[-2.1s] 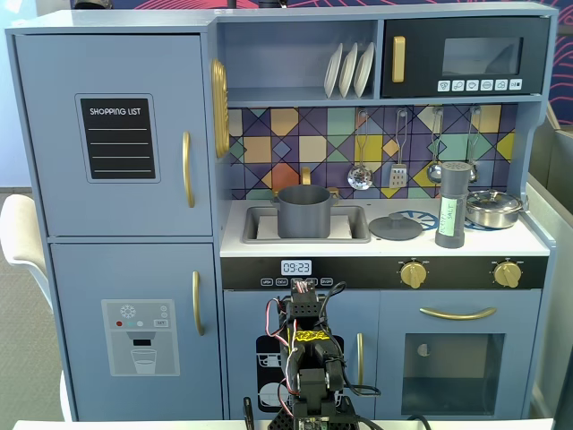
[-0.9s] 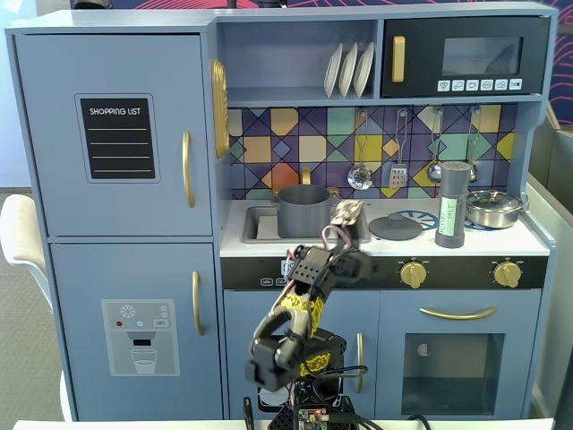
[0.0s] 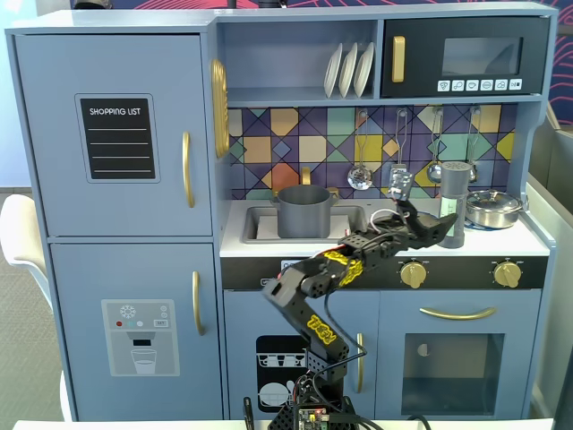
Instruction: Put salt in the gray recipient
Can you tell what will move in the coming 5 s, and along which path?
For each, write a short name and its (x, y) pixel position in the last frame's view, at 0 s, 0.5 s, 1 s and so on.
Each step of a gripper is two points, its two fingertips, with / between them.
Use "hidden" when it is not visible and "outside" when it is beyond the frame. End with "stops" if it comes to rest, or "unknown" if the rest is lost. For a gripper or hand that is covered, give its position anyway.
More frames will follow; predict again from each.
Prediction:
gray salt shaker: (452, 205) (452, 205) (438, 192) (423, 179) (408, 167) (302, 147) (272, 133) (299, 163) (278, 143) (283, 153) (298, 167)
black robot gripper: (422, 215)/(457, 214) (440, 205)/(475, 207) (425, 191)/(457, 196) (411, 176)/(439, 185) (397, 162)/(421, 174) (302, 134)/(302, 159) (283, 123)/(265, 145) (312, 152)/(288, 170) (289, 134)/(267, 151) (293, 145)/(272, 162) (310, 155)/(288, 173)

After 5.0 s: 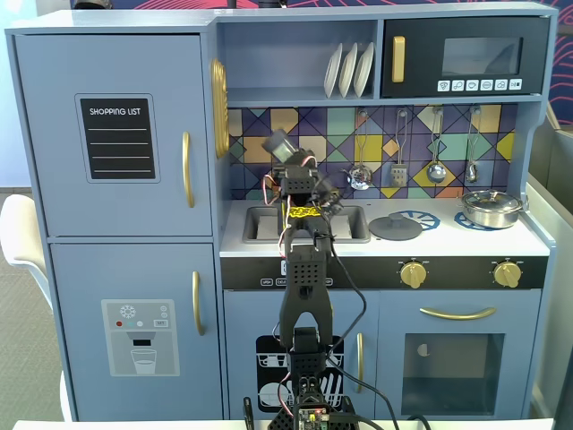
gray salt shaker: (298, 167) (295, 153) (403, 148) (445, 168) (456, 189) (457, 202) stops
black robot gripper: (310, 155)/(288, 173) (302, 139)/(290, 163) (395, 143)/(417, 153) (432, 165)/(465, 168) (442, 185)/(477, 185) (444, 198)/(479, 199) (441, 207)/(476, 209) (419, 221)/(450, 225) (333, 263)/(346, 264) (297, 297)/(303, 297) (296, 303)/(303, 303)

